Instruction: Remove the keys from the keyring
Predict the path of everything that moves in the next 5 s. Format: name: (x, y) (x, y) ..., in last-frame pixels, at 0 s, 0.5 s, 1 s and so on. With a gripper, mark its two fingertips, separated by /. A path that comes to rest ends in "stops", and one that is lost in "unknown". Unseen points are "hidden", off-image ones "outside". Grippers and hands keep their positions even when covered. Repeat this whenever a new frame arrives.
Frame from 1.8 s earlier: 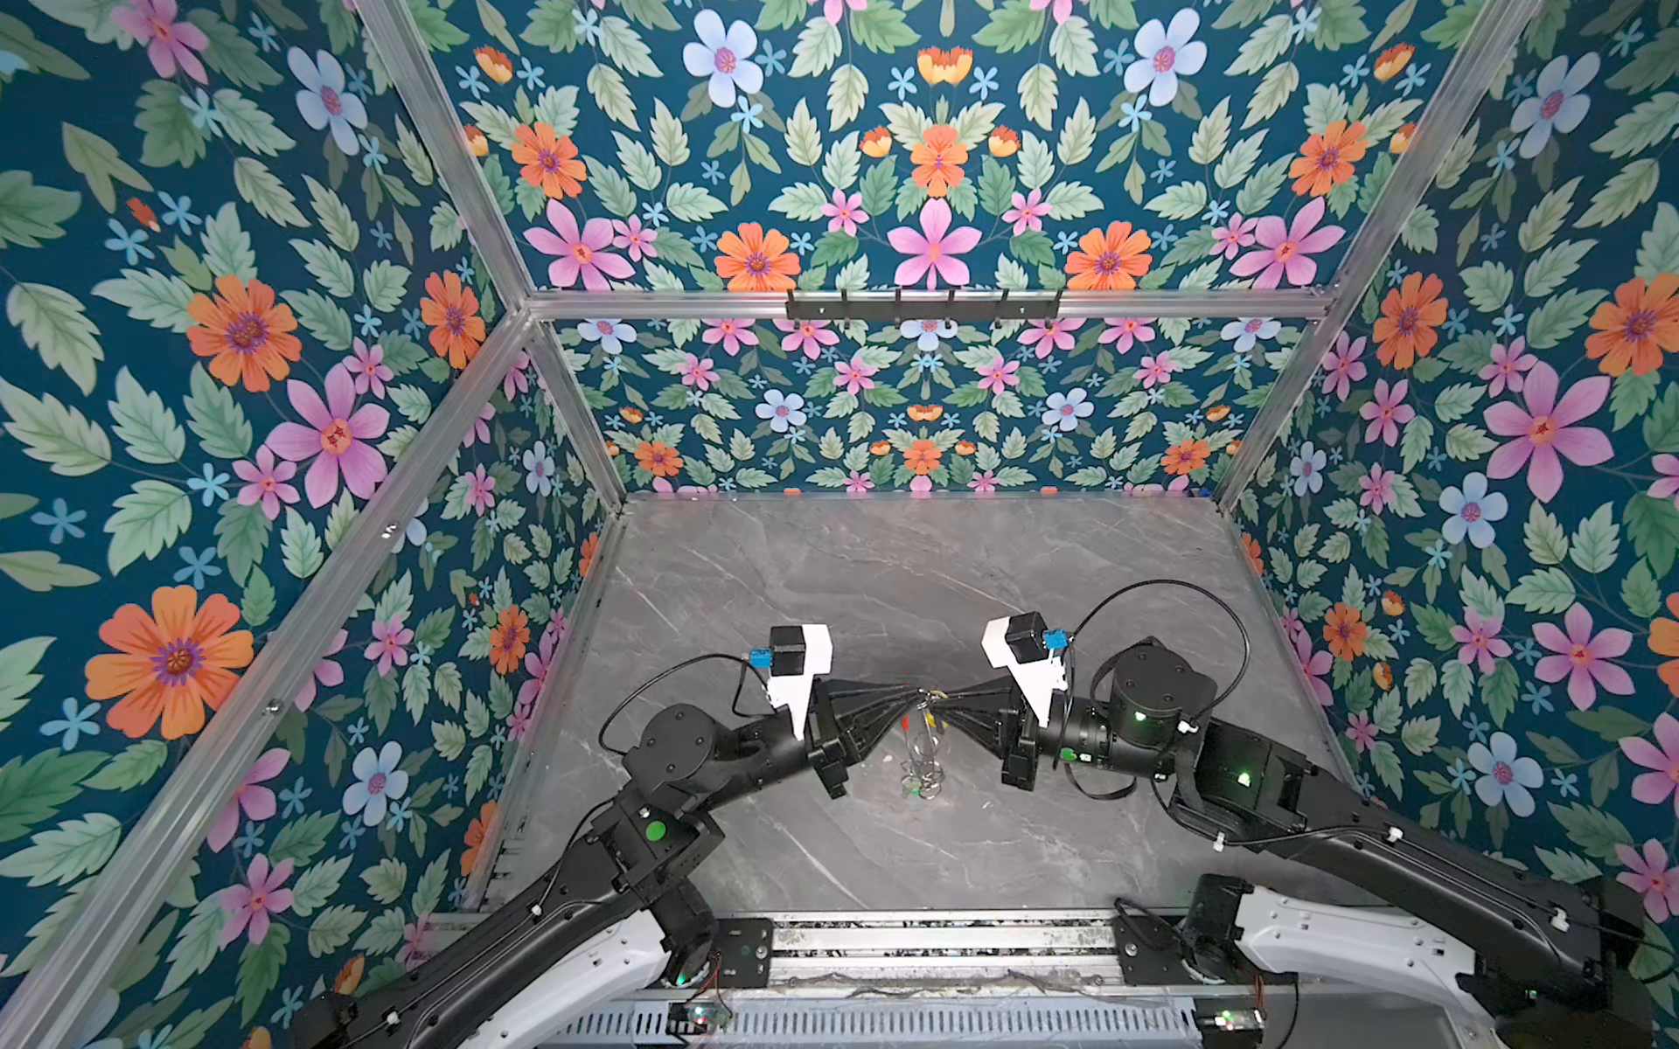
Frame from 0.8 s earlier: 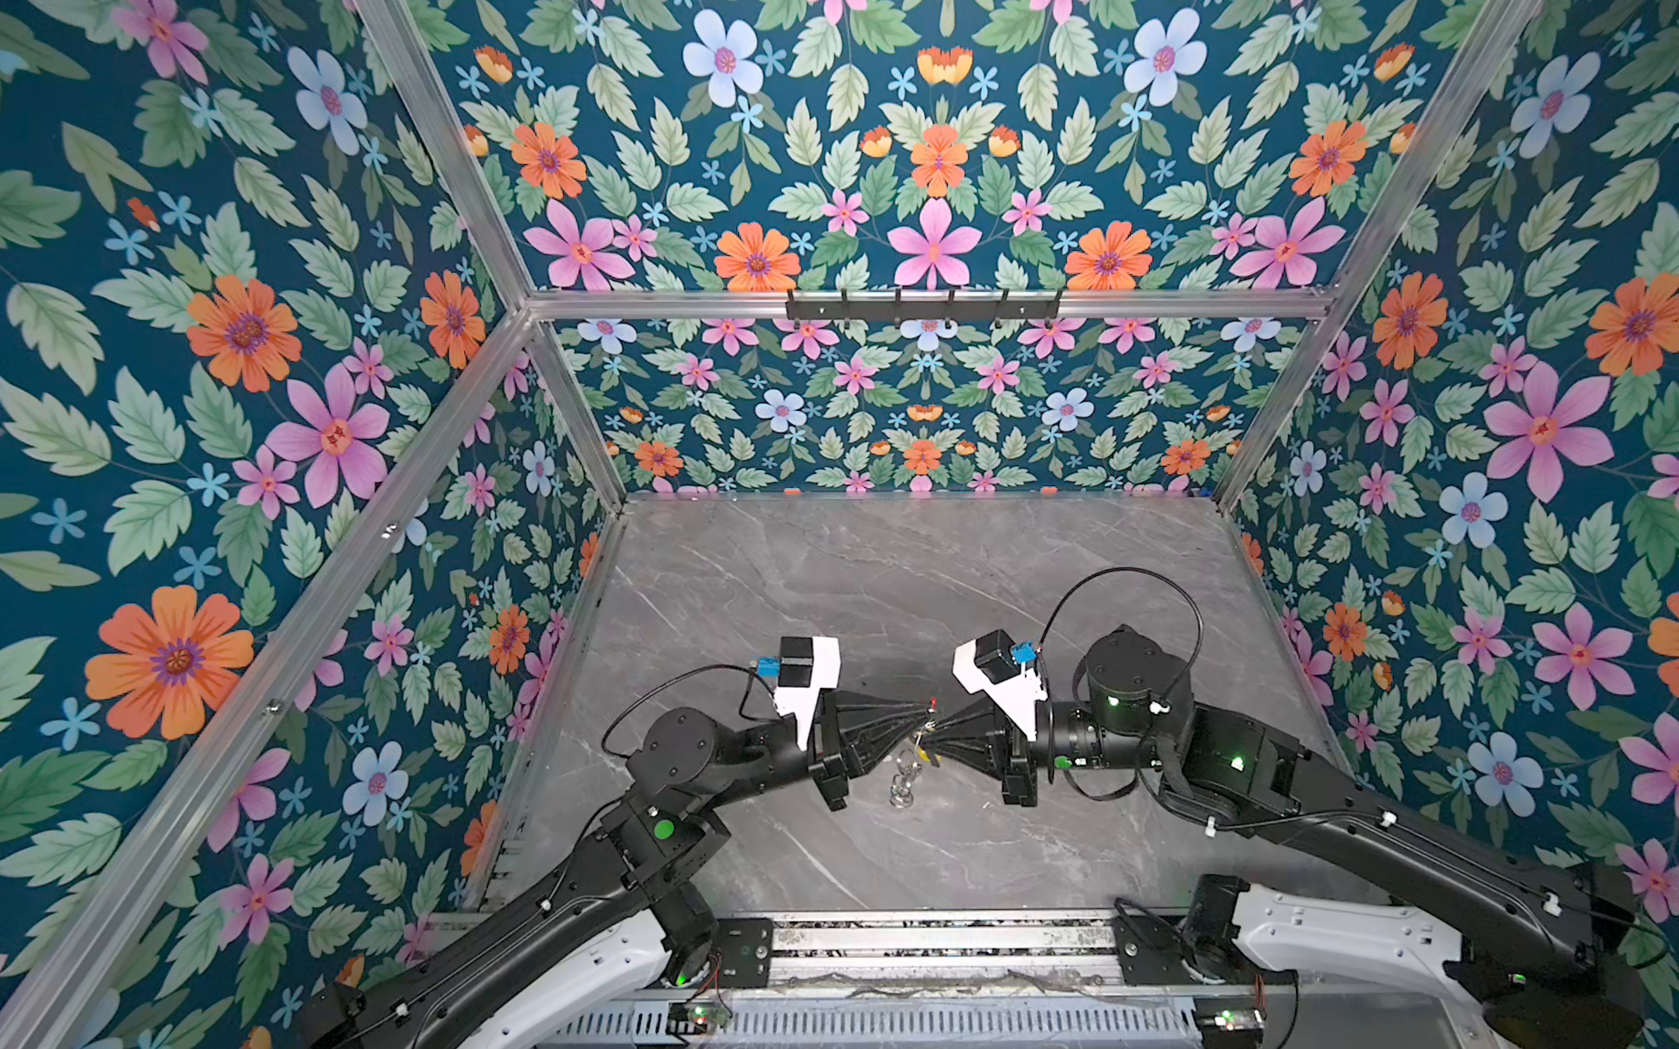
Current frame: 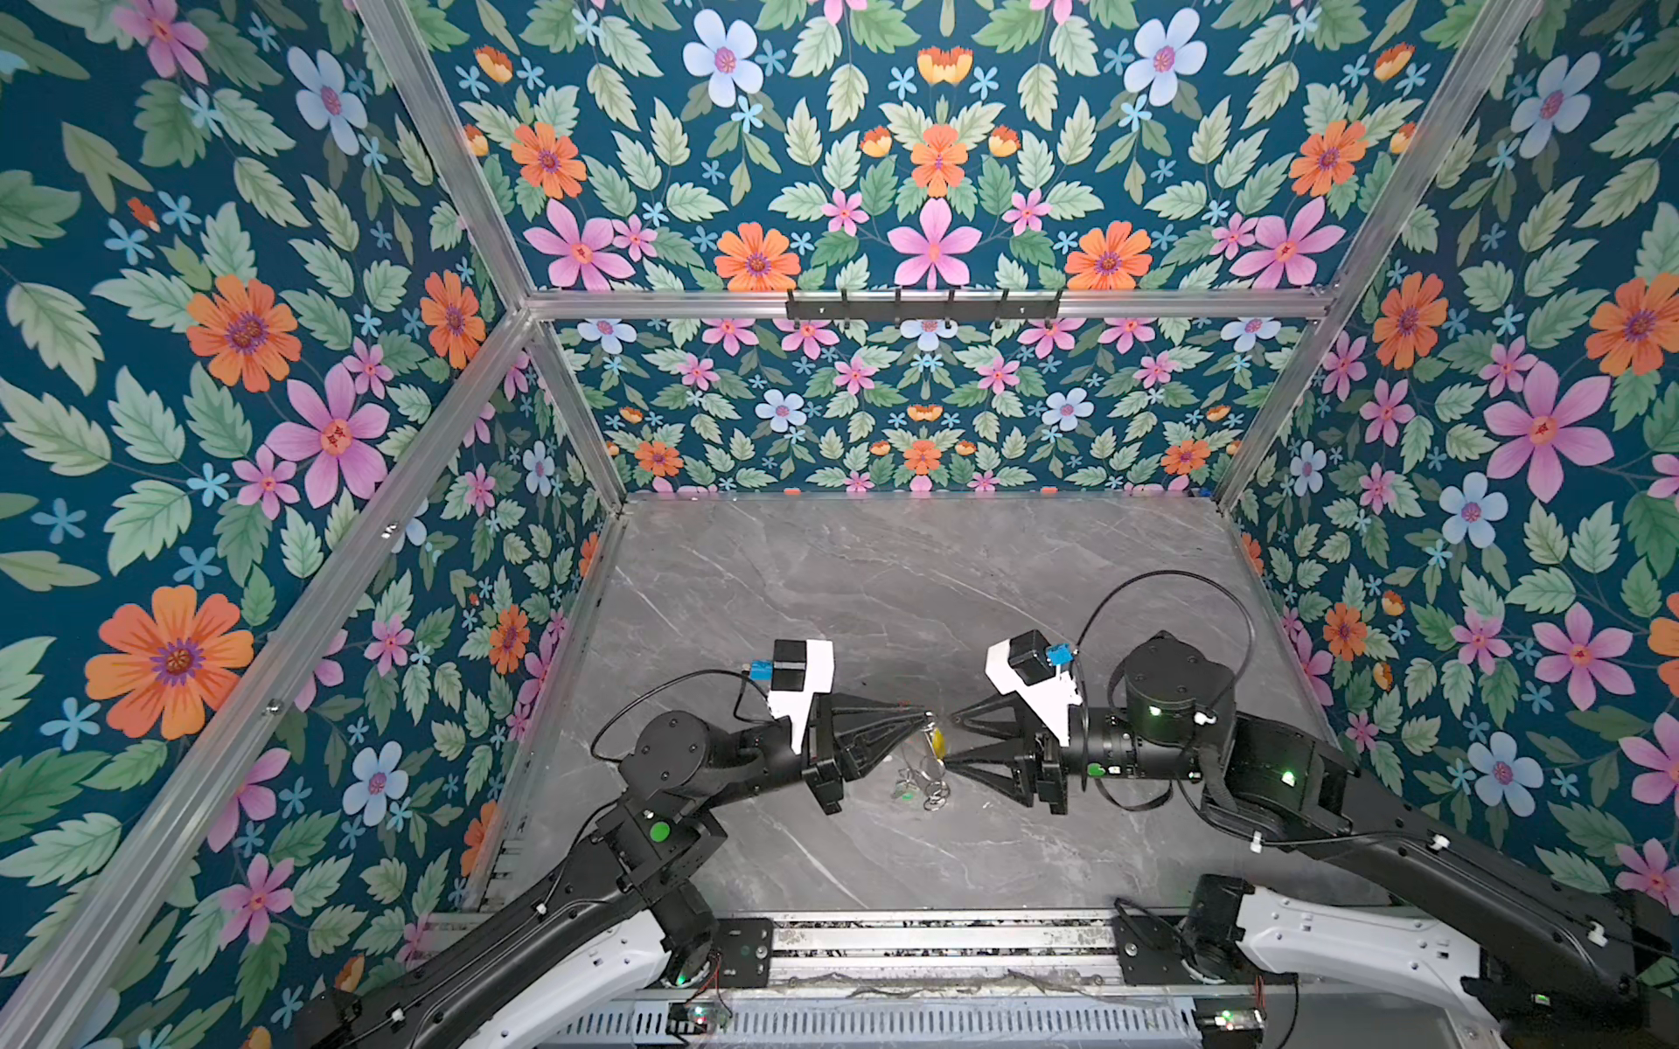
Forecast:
large metal keyring with red grip: (918, 763) (926, 768) (926, 771) (926, 768) (930, 767) (943, 779) (942, 790) (943, 792) (944, 793) (938, 775) (937, 767)
key with yellow tag: (937, 742) (942, 747) (934, 753) (940, 756) (949, 761) (967, 774) (971, 783) (966, 782) (957, 773) (955, 756) (965, 778)
key with green tag: (902, 789) (918, 795) (916, 795) (916, 798) (919, 799) (929, 805) (927, 816) (931, 818) (932, 815) (925, 798) (929, 797)
robot's left gripper: (925, 714)/(925, 714) (926, 718)/(926, 718) (927, 722)/(927, 722) (924, 719)/(925, 720) (910, 696)/(918, 725) (937, 728)/(946, 753) (952, 740)/(958, 759) (958, 754)/(958, 755) (951, 753)/(951, 754) (940, 739)/(940, 739) (942, 734)/(942, 735)
robot's right gripper: (945, 761)/(952, 723) (947, 725)/(952, 686) (934, 739)/(933, 717) (931, 731)/(931, 730) (945, 732)/(945, 731) (963, 751)/(963, 750) (962, 760)/(962, 759) (963, 757)/(963, 756) (954, 753)/(955, 751) (944, 738)/(944, 737) (943, 736)/(944, 732)

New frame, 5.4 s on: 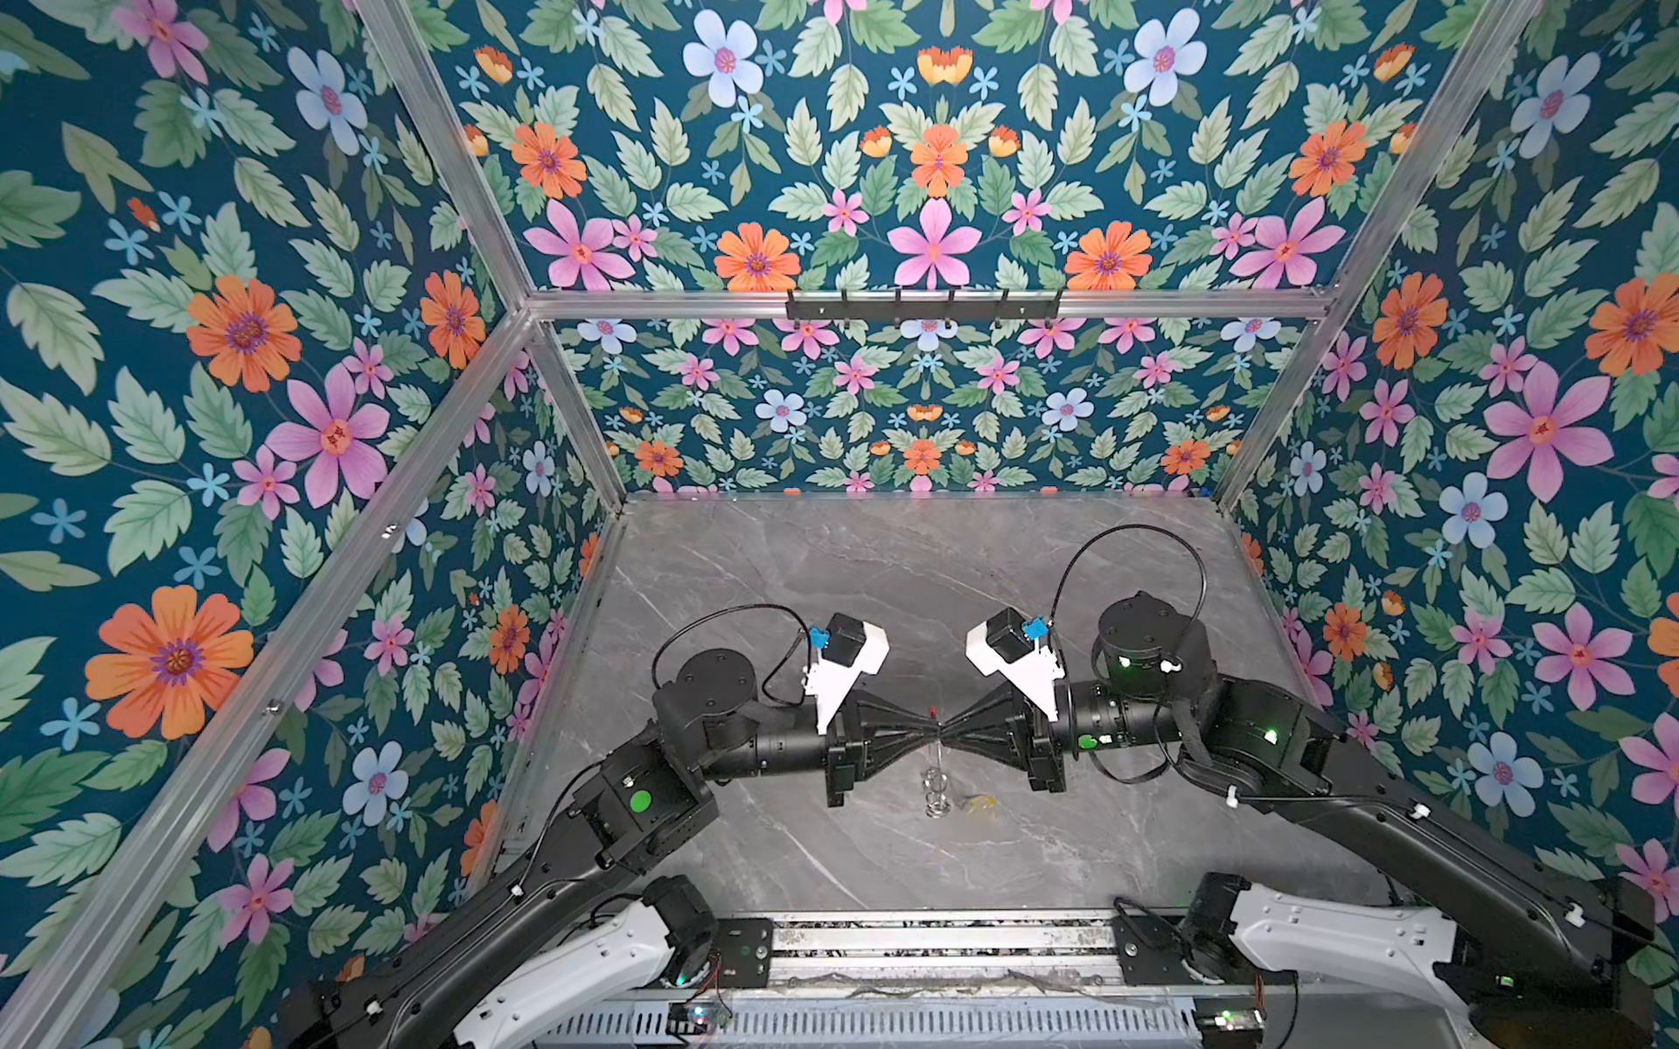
large metal keyring with red grip: (937, 763) (926, 763) (916, 725) (912, 699) (916, 690) (926, 692) (934, 717) (930, 744) (921, 707) (902, 640) (905, 639)
key with yellow tag: (976, 802) (1002, 755) stops
key with green tag: (934, 800) (923, 802) (915, 758) (910, 732) hidden hidden hidden (910, 839) (917, 795) (887, 705) (910, 723)
robot's left gripper: (941, 733)/(941, 733) (929, 725)/(929, 725) (913, 685)/(913, 685) (906, 660)/(906, 660) (911, 663)/(911, 663) (903, 671)/(916, 686) (890, 704)/(910, 738) (918, 737)/(920, 741) (913, 691)/(914, 694) (891, 640)/(894, 641) (892, 634)/(895, 634)
robot's right gripper: (943, 735)/(943, 731) (956, 742)/(968, 704) (940, 742)/(960, 696) (905, 738)/(933, 688) (903, 709)/(919, 686) (927, 693)/(928, 690) (955, 726)/(955, 724) (945, 747)/(945, 744) (967, 697)/(980, 675) (955, 717)/(972, 695) (919, 722)/(938, 700)

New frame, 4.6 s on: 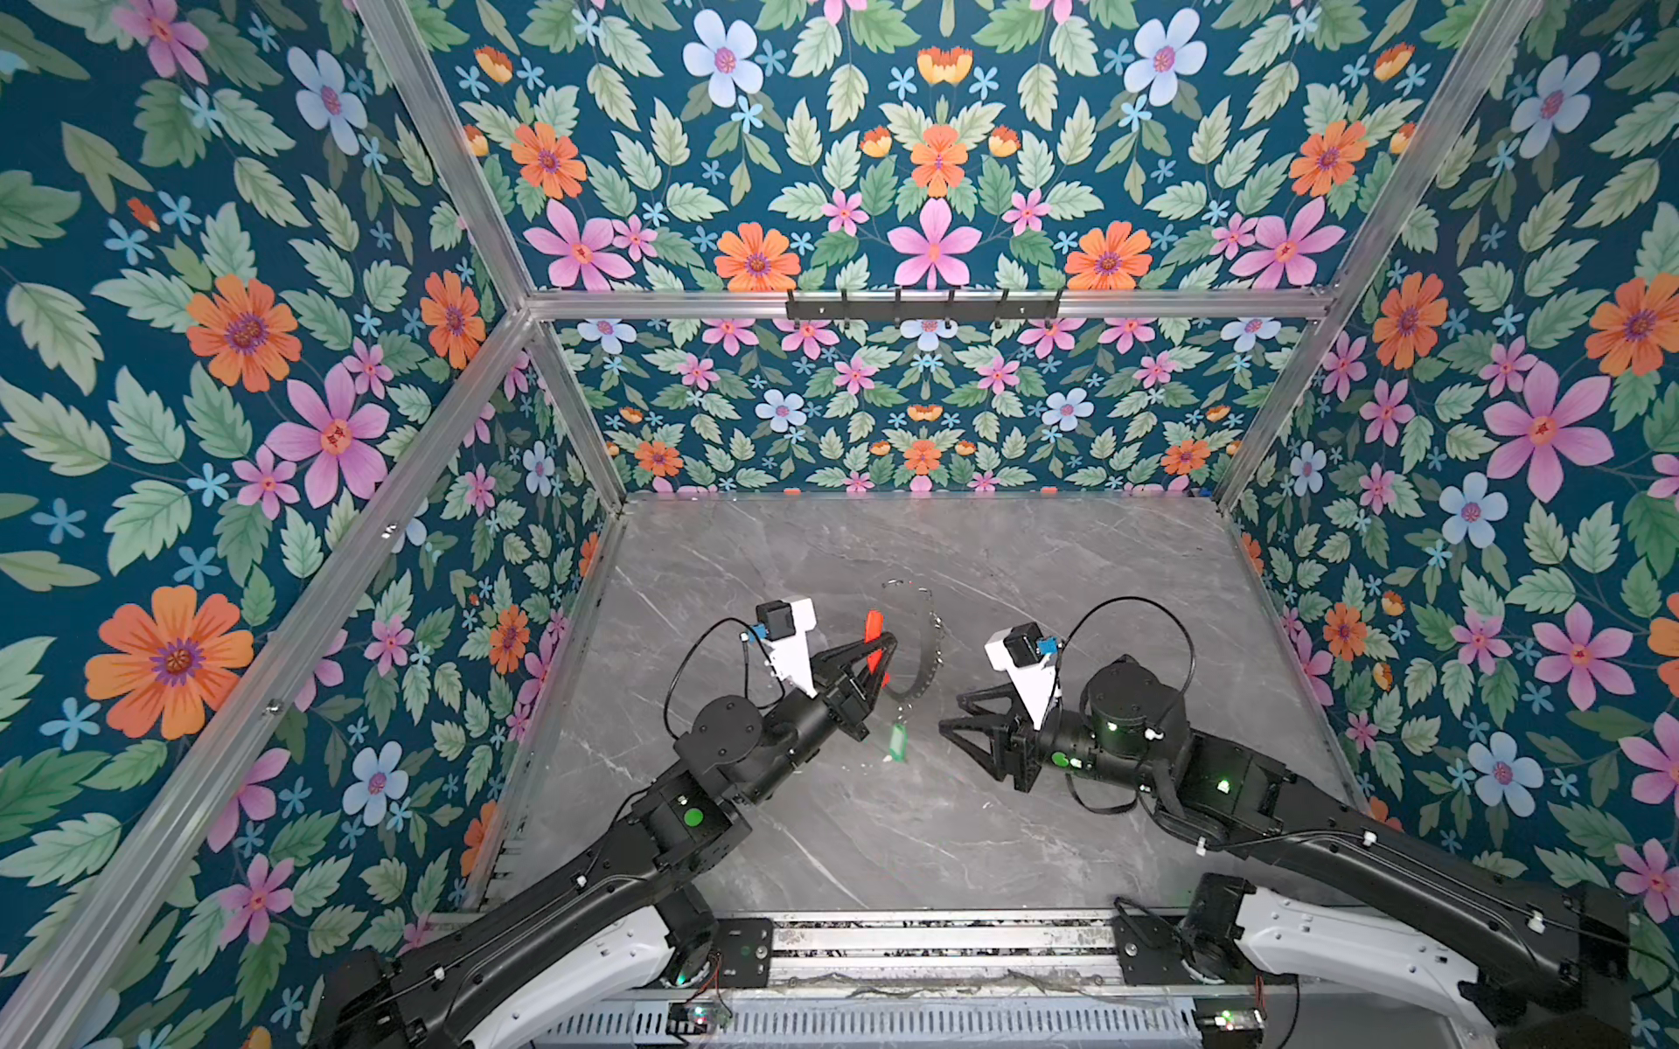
large metal keyring with red grip: (902, 640) (906, 638) (908, 636) (908, 635) (908, 635) (901, 628) (886, 627) (918, 674) (933, 709) (936, 734) (977, 769)
key with green tag: (897, 737) (915, 717) (922, 708) (915, 722) (915, 724) (913, 717) (911, 695) (941, 685) (948, 695) (943, 713) (951, 746)
robot's left gripper: (891, 637)/(893, 637) (894, 634)/(896, 634) (897, 633)/(900, 634) (898, 632)/(900, 633) (894, 630)/(897, 630) (886, 625)/(888, 625) (879, 637)/(891, 637) (888, 672)/(905, 672) (863, 722)/(882, 724) (880, 697)/(903, 714) (925, 704)/(941, 733)
robot's right gripper: (941, 725)/(959, 703) (914, 717)/(931, 697) (914, 710)/(922, 700) (918, 705)/(919, 704) (924, 705)/(925, 704) (925, 695)/(926, 694) (921, 679)/(922, 679) (940, 652)/(941, 651) (941, 669)/(941, 668) (941, 696)/(941, 695) (945, 726)/(946, 725)

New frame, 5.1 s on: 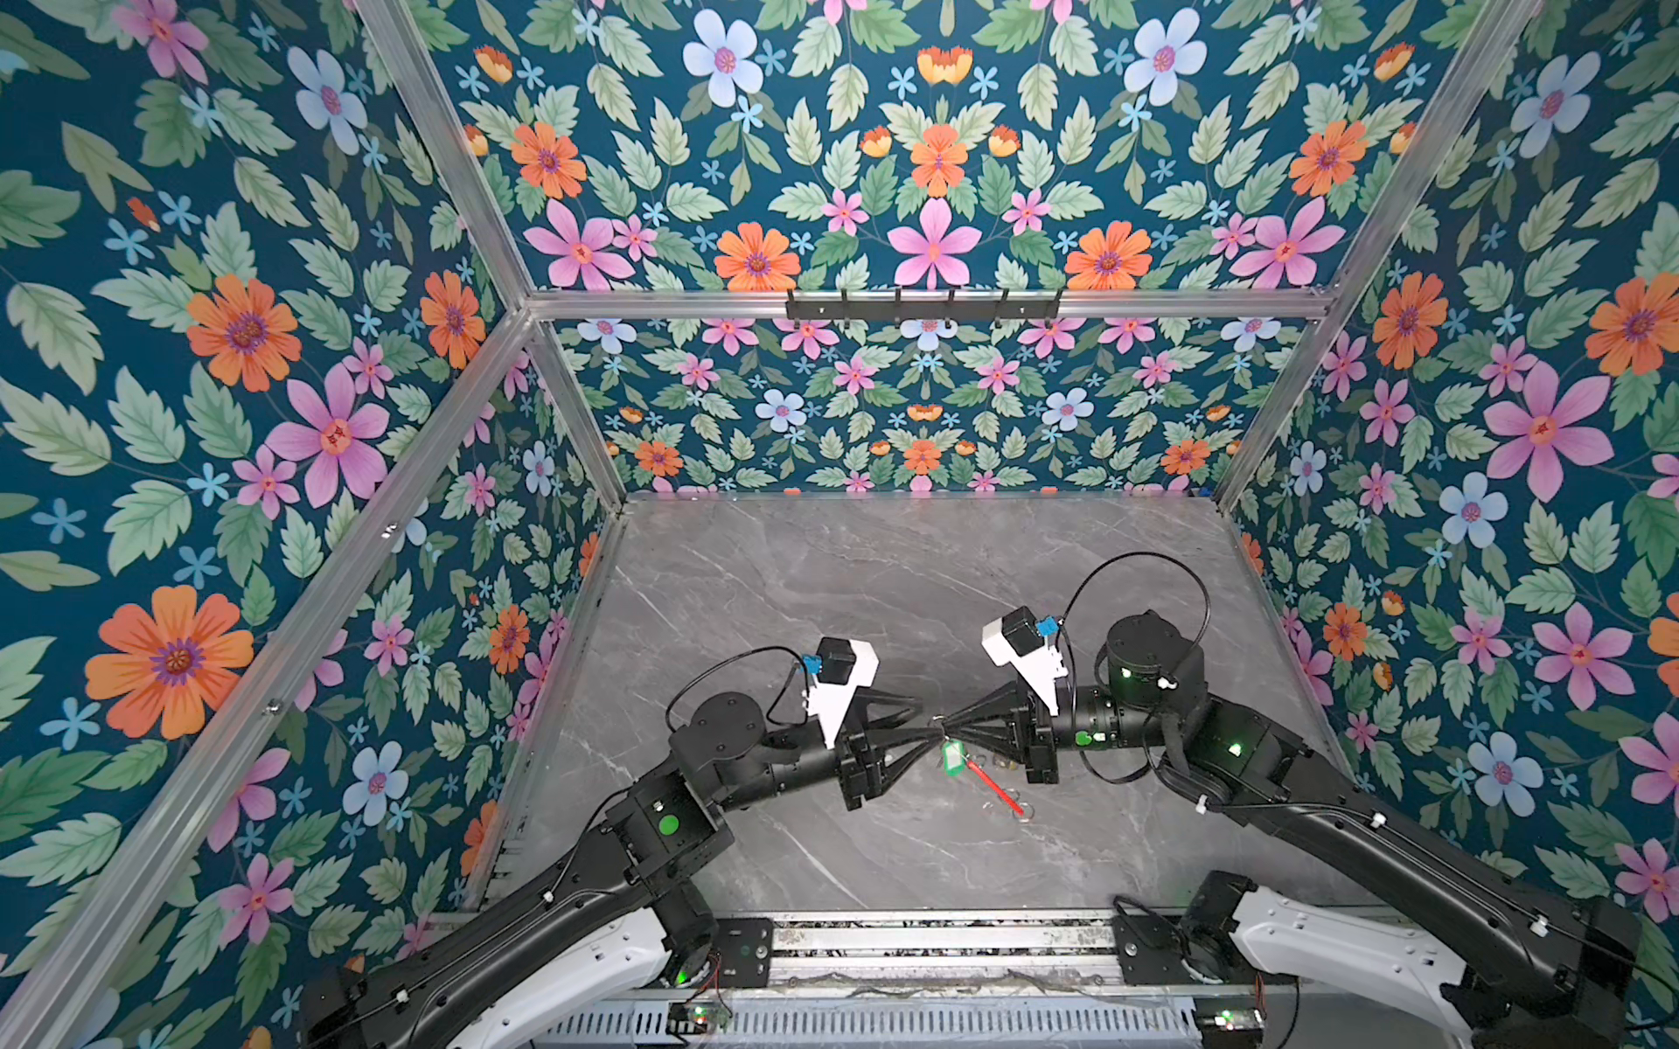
large metal keyring with red grip: (984, 774) (960, 771) (949, 782) (920, 772) (906, 777) (921, 779) (926, 768) (930, 787) (931, 795) (932, 811) (934, 835)
robot's left gripper: (926, 705)/(941, 733) (938, 719)/(941, 724) (931, 722)/(931, 723) (929, 718)/(929, 719) (923, 715)/(923, 716) (928, 719)/(928, 720) (925, 718)/(925, 718) (931, 734)/(931, 735) (935, 750)/(935, 751) (943, 770)/(943, 771) (935, 783)/(935, 783)
robot's right gripper: (945, 727)/(945, 726) (943, 721)/(943, 720) (957, 721)/(964, 695) (955, 739)/(957, 705) (935, 760)/(945, 725) (923, 764)/(931, 726) (929, 747)/(930, 744) (944, 738)/(945, 735) (949, 741)/(949, 738) (944, 752)/(944, 750) (939, 766)/(938, 764)

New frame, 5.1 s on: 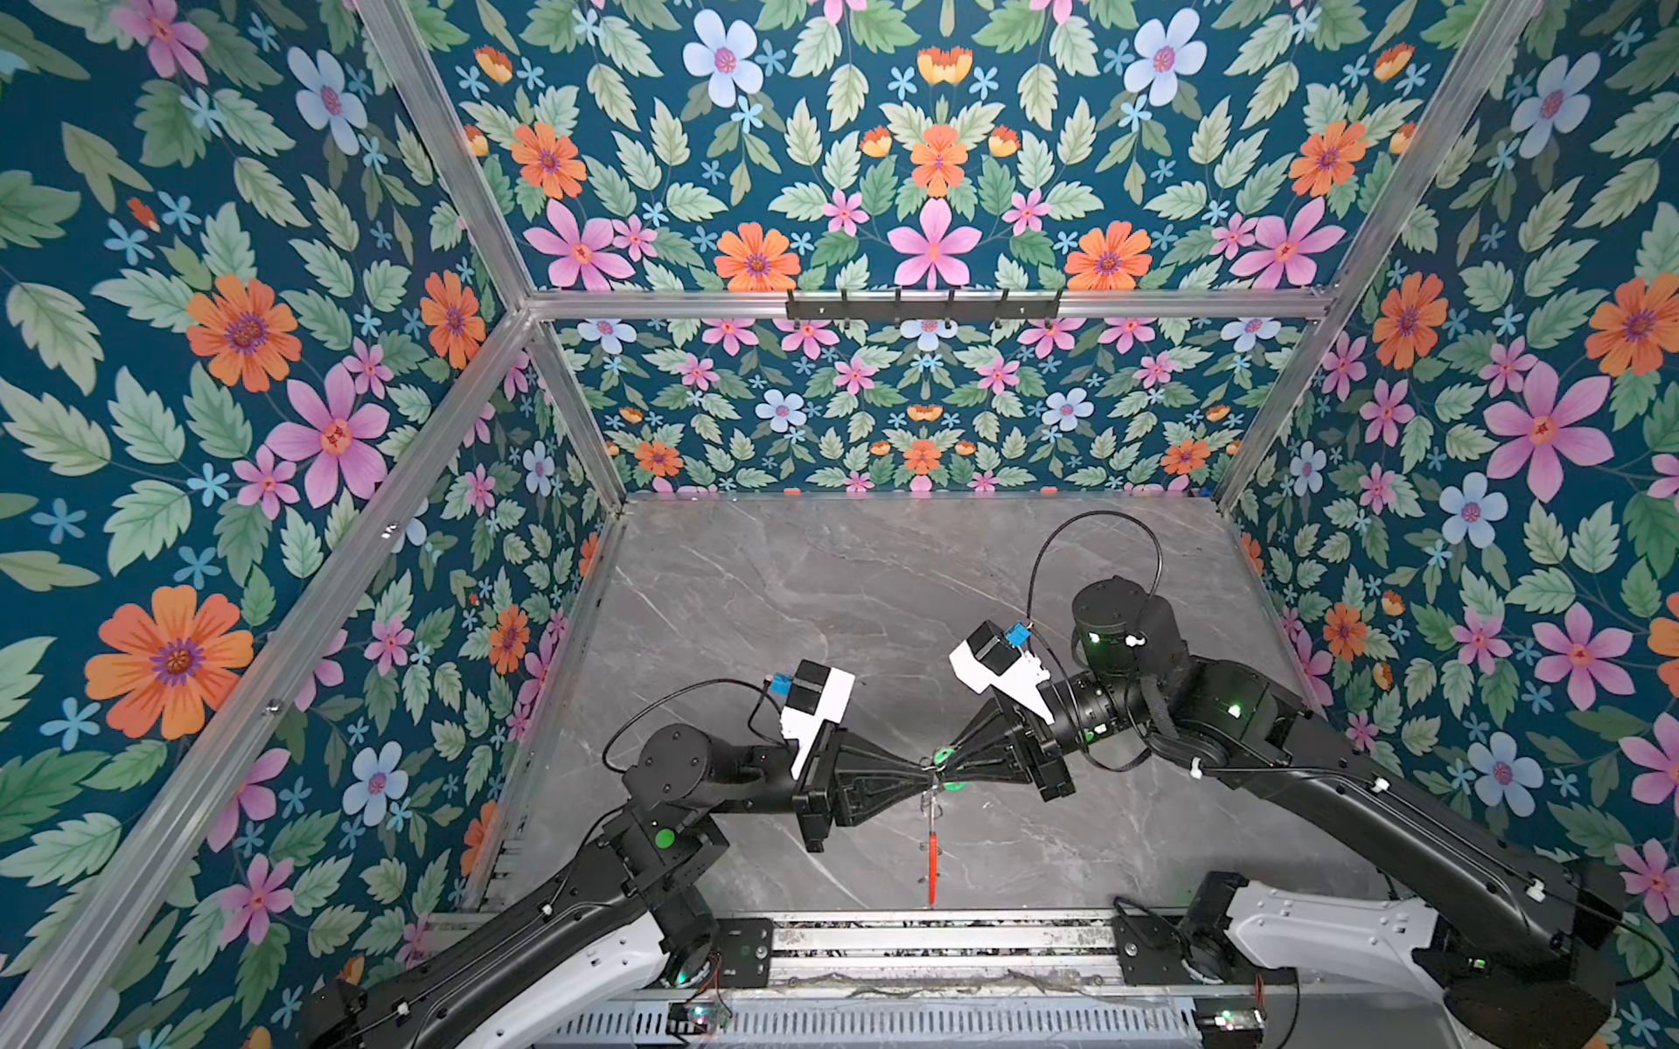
large metal keyring with red grip: (934, 839) (923, 811) (912, 782) (927, 774) (920, 785) (920, 789) (909, 796) (917, 802) (925, 808) (937, 821) (939, 821)
key with green tag: (947, 768) (934, 757) (921, 747) (930, 742) (937, 749) (935, 758) (939, 762) (952, 770) (965, 778) (976, 786) (979, 784)
robot's left gripper: (932, 783)/(932, 784) (923, 774)/(923, 774) (908, 725)/(908, 725) (925, 714)/(925, 715) (927, 730)/(927, 730) (924, 731)/(924, 731) (923, 726)/(923, 726) (920, 728)/(920, 729) (913, 700)/(920, 737) (943, 735)/(949, 759) (951, 759)/(952, 765)
robot's right gripper: (937, 768)/(937, 765) (933, 771)/(932, 769) (912, 755)/(913, 753) (924, 743)/(929, 725) (950, 745)/(955, 699) (929, 743)/(929, 726) (926, 749)/(925, 731) (924, 740)/(924, 738) (938, 751)/(938, 748) (954, 775)/(954, 773) (954, 769)/(954, 767)

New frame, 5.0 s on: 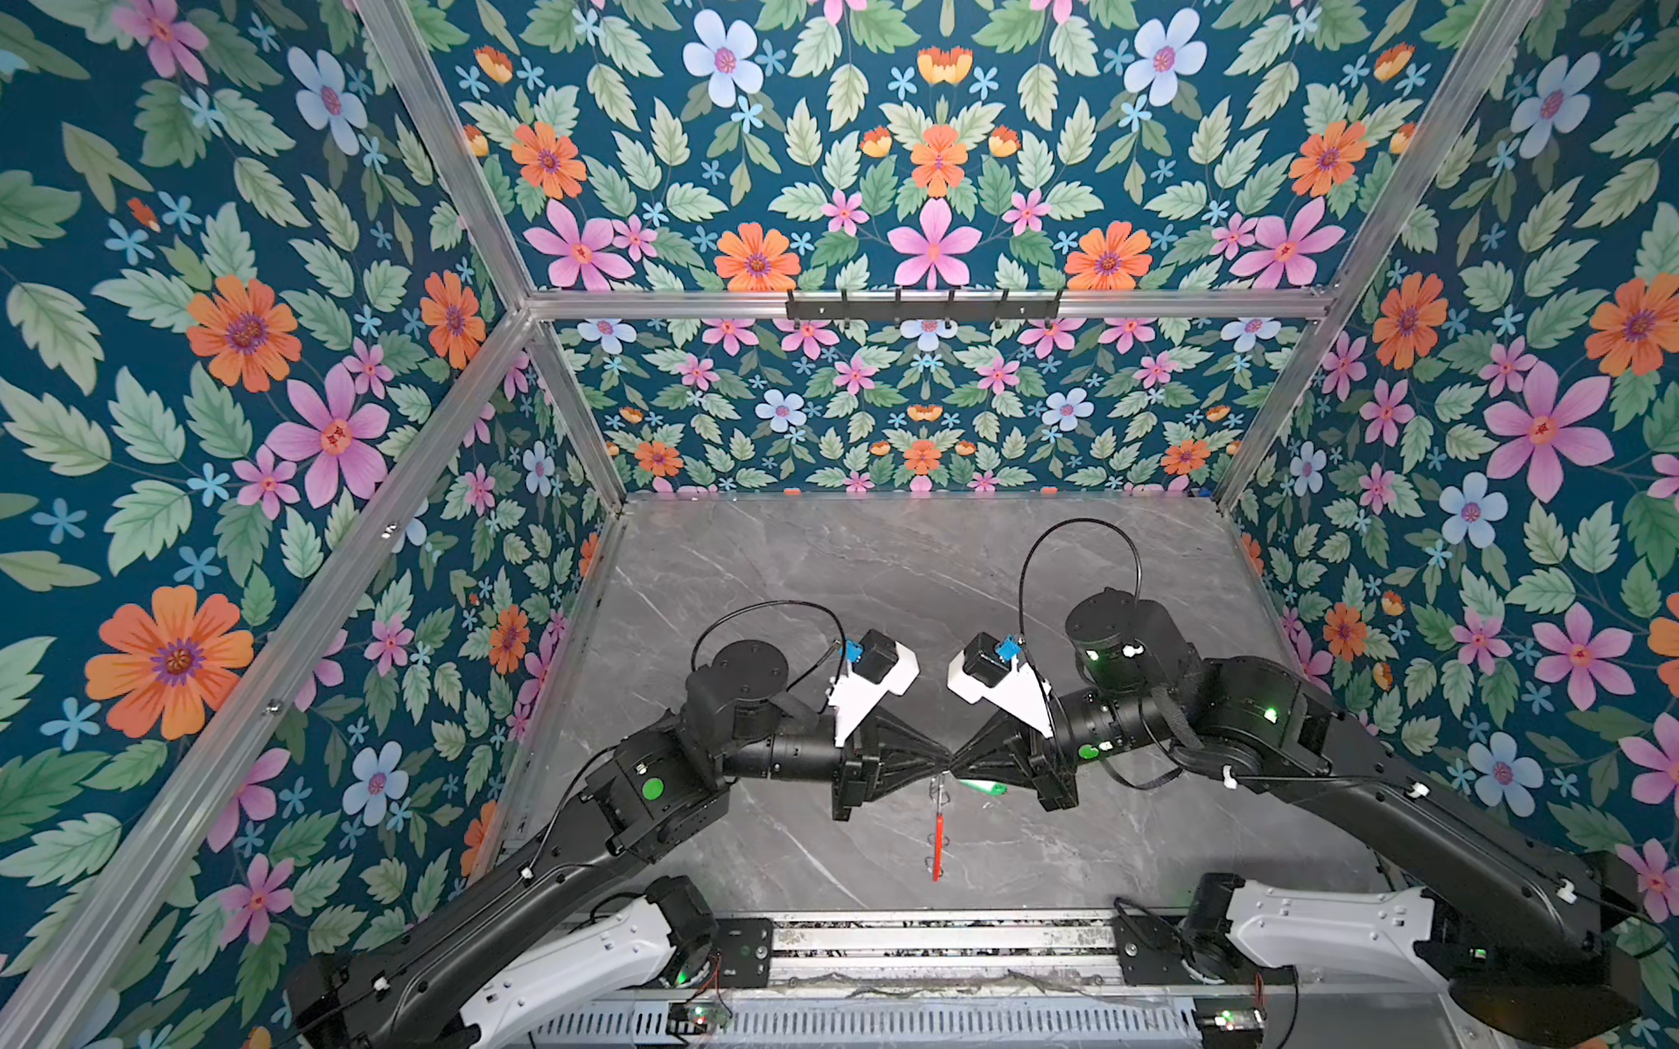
large metal keyring with red grip: (939, 821) (934, 813) (937, 792) (919, 788) (922, 787) (928, 789) (918, 785) (920, 788) (925, 794) stops
key with green tag: (979, 784) (955, 763) (944, 771) (927, 762) (934, 752) (926, 756) (919, 760) (929, 766) (942, 773) (955, 780) (955, 779)
robot's left gripper: (951, 759)/(952, 765) (945, 755)/(945, 755) (941, 745)/(941, 745) (930, 729)/(931, 730) (920, 730)/(920, 730) (923, 730)/(923, 730) (913, 721)/(913, 721) (913, 713)/(913, 718) (930, 710)/(939, 738) (945, 738)/(952, 756) (951, 749)/(953, 755)
robot's right gripper: (954, 769)/(954, 767) (947, 776)/(950, 748) (941, 760)/(941, 759) (922, 766)/(922, 764) (934, 778)/(933, 750) (939, 733)/(942, 693) (917, 741)/(916, 720) (917, 731)/(917, 729) (949, 758)/(949, 756) stops

